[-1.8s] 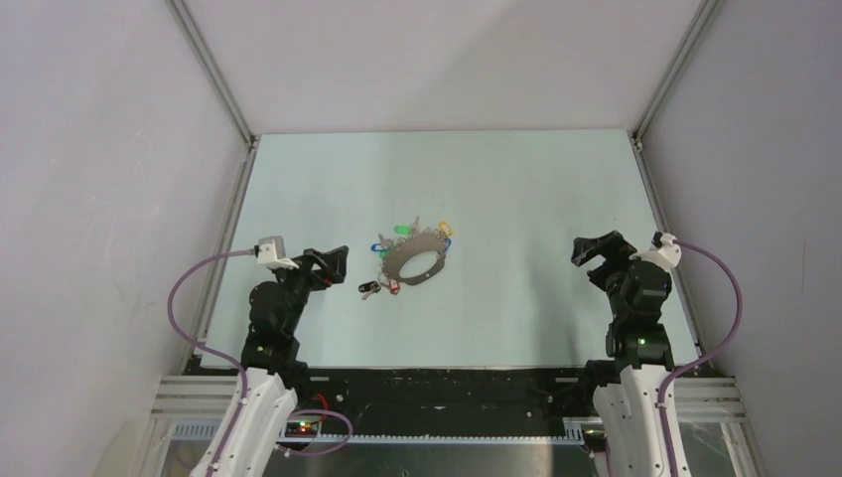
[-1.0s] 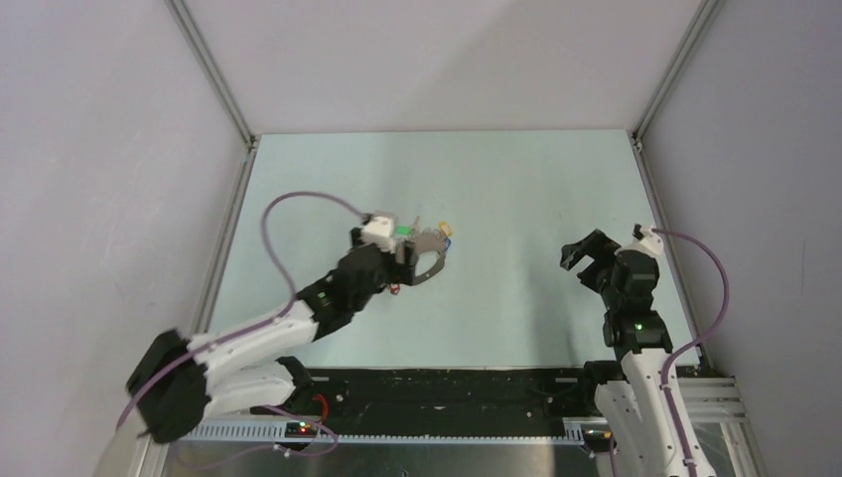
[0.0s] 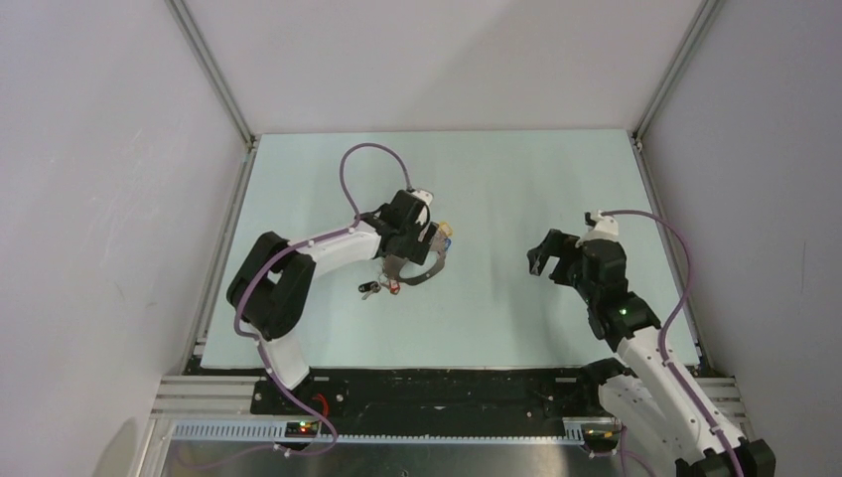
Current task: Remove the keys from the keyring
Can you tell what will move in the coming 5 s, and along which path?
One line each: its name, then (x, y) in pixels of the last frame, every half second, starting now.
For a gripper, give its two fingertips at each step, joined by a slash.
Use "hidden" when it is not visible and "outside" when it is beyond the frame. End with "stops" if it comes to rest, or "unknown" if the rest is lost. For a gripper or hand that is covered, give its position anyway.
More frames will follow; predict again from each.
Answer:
large metal keyring with tagged keys: (413, 257) (420, 256) (422, 257) (428, 251) (434, 246) (444, 239) (466, 225) (503, 199) (501, 195) (487, 200) (475, 205)
robot's left gripper: (389, 242)/(419, 255) (402, 250)/(420, 257) (408, 256)/(421, 262) (407, 249)/(421, 254) (414, 245)/(427, 249) (417, 243)/(429, 248) (396, 231)/(423, 243) (400, 229)/(424, 242) (431, 253)/(443, 270) (434, 250)/(443, 265) (442, 263)/(446, 271)
robot's right gripper: (530, 252)/(564, 259) (505, 250)/(540, 253) (503, 252)/(538, 255) (478, 259)/(508, 260) (449, 259)/(464, 257) (447, 259)/(447, 259) (471, 242)/(471, 242) (515, 215)/(515, 215) (510, 214)/(510, 214) (497, 222)/(497, 222) (489, 226)/(489, 226)

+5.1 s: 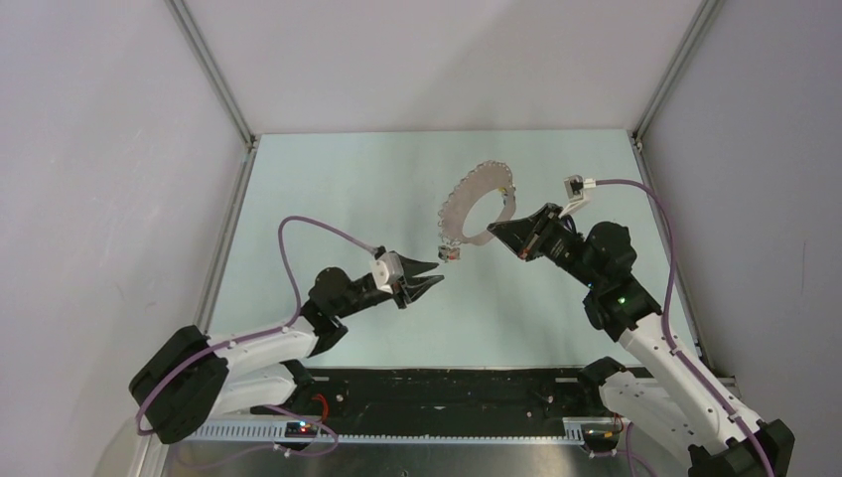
large metal keyring with tagged keys: (475, 204) (469, 205) (458, 210) (452, 214) (456, 211) (455, 212) (452, 214) (455, 225) (455, 254) (430, 279) (425, 278)
robot's left gripper: (439, 265)/(443, 274) (437, 264)/(444, 278) (437, 264)/(443, 277) (433, 258)/(442, 273) (437, 265)/(437, 265) (437, 260)/(440, 267) (436, 260)/(441, 269) (440, 263)/(440, 263) (445, 261)/(445, 261) (416, 265)/(416, 265) (408, 245)/(408, 245)
robot's right gripper: (490, 225)/(490, 225) (482, 225)/(482, 225) (473, 230)/(473, 230) (465, 235)/(465, 235) (467, 232)/(467, 232) (469, 231)/(469, 231) (465, 235)/(465, 235) (469, 233)/(469, 233) (487, 231)/(508, 231) (475, 262)/(493, 245) (456, 271)/(464, 250)

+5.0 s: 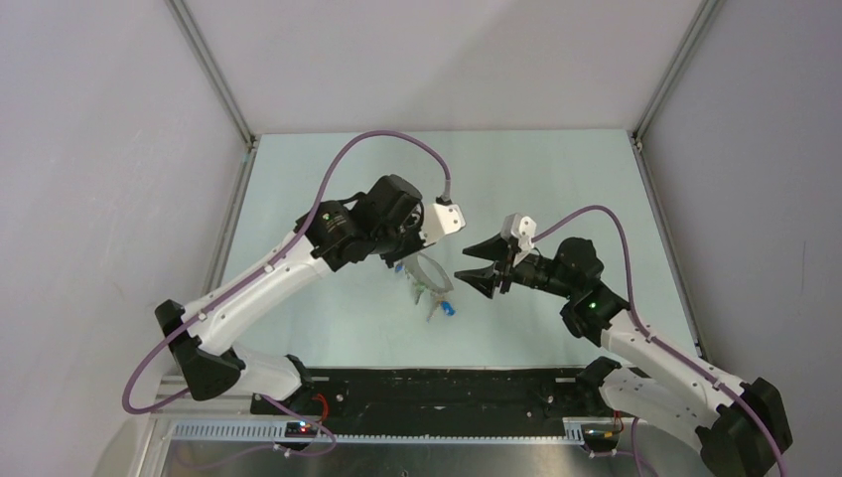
large metal keyring with tagged keys: (425, 277) (417, 279) (425, 277) (414, 273) (407, 274) (414, 270) (412, 286) (412, 279) (417, 276) (421, 282) (428, 294)
robot's left gripper: (408, 243)/(408, 243) (410, 242)/(410, 242) (410, 243)/(410, 243) (403, 239)/(403, 239) (398, 238)/(398, 238) (393, 239)/(393, 239) (401, 253)/(401, 253) (409, 262)/(409, 262) (407, 262)/(407, 262) (408, 265)/(408, 265) (414, 272)/(414, 272)
robot's right gripper: (455, 272)/(462, 251) (448, 274)/(453, 255) (435, 281)/(440, 265) (409, 307)/(412, 290) (389, 324)/(392, 302) (396, 290)/(407, 271) (406, 275)/(415, 257) (403, 268)/(409, 257) (412, 259)/(412, 259) (416, 273)/(416, 273) (424, 279)/(424, 279)

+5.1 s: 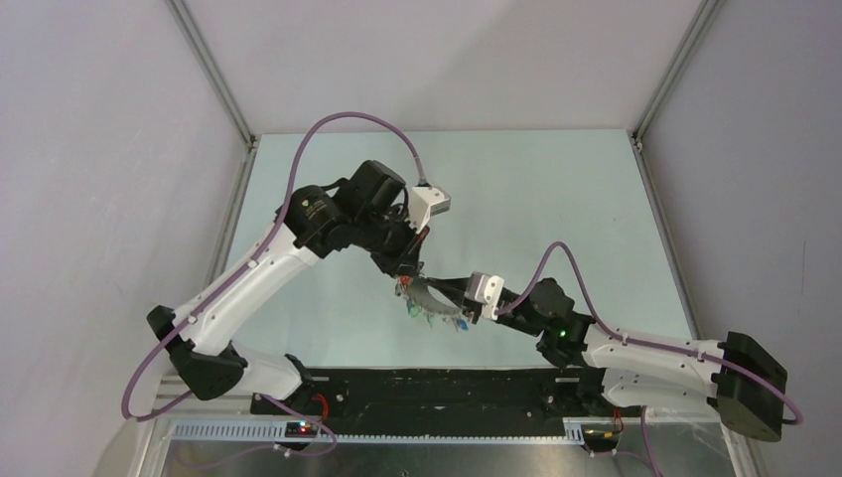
large metal keyring with tagged keys: (433, 299) (437, 295) (440, 298) (445, 295) (438, 298) (430, 295) (431, 286) (419, 294) (425, 312) (427, 310) (418, 319)
robot's right gripper: (425, 280)/(425, 280) (428, 284)/(428, 284) (433, 287)/(433, 287) (439, 283)/(439, 283) (438, 280)/(438, 280) (424, 273)/(424, 273) (425, 269)/(428, 262) (447, 265)/(455, 249) (435, 281)/(438, 264) (424, 287)/(426, 269) (418, 286)/(418, 280)

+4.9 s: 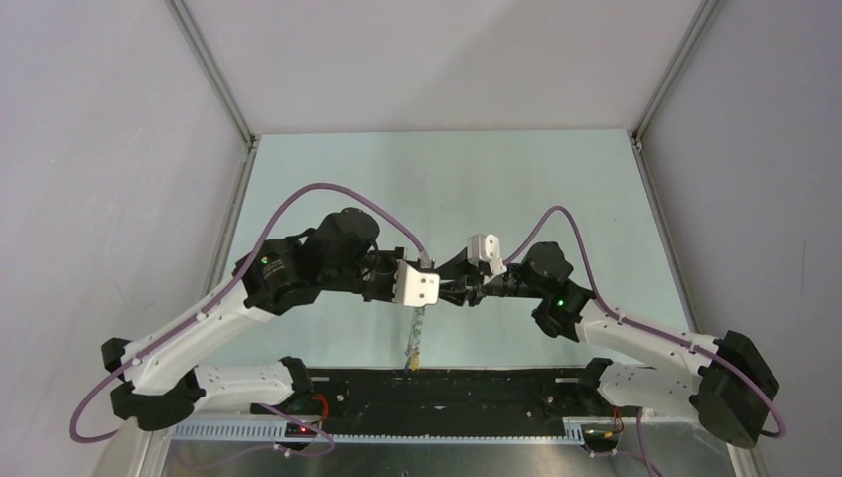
large metal keyring with tagged keys: (417, 321) (425, 305) (430, 313) (408, 312) (415, 314) (419, 304) (424, 294) (433, 278) (437, 266) (429, 279) (433, 277)
robot's left gripper: (416, 279)/(416, 279) (411, 281)/(411, 281) (415, 284)/(415, 284) (409, 285)/(409, 285) (411, 285)/(411, 285) (414, 284)/(414, 284) (415, 274)/(415, 274) (426, 244)/(426, 244) stops
robot's right gripper: (418, 288)/(418, 278) (424, 279)/(424, 279) (431, 279)/(431, 279) (429, 288)/(432, 269) (419, 294)/(420, 279) (411, 291)/(412, 280) (417, 278)/(418, 270) (428, 250)/(433, 238) (452, 231)/(457, 217) (433, 249)/(434, 237) (429, 258)/(429, 246)

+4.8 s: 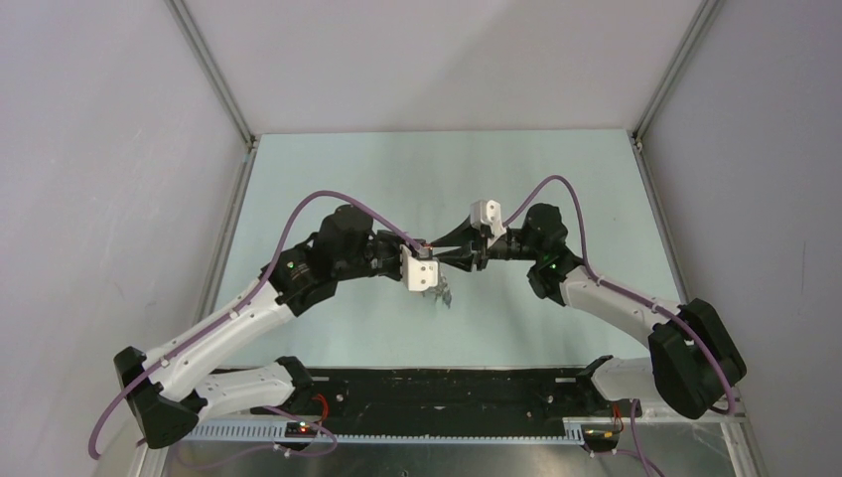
large metal keyring with tagged keys: (433, 274) (434, 283) (434, 276) (436, 277) (438, 278) (427, 278) (420, 282) (432, 292) (428, 286) (429, 282) (434, 279)
robot's right gripper: (430, 256)/(430, 245) (428, 255)/(428, 255) (435, 245)/(435, 245) (440, 230)/(440, 230) (440, 233)/(440, 224) (444, 242)/(446, 226) (426, 251)/(428, 235) (423, 261)/(424, 247) (423, 253)/(423, 253) (422, 253)/(422, 253) (423, 250)/(427, 236)

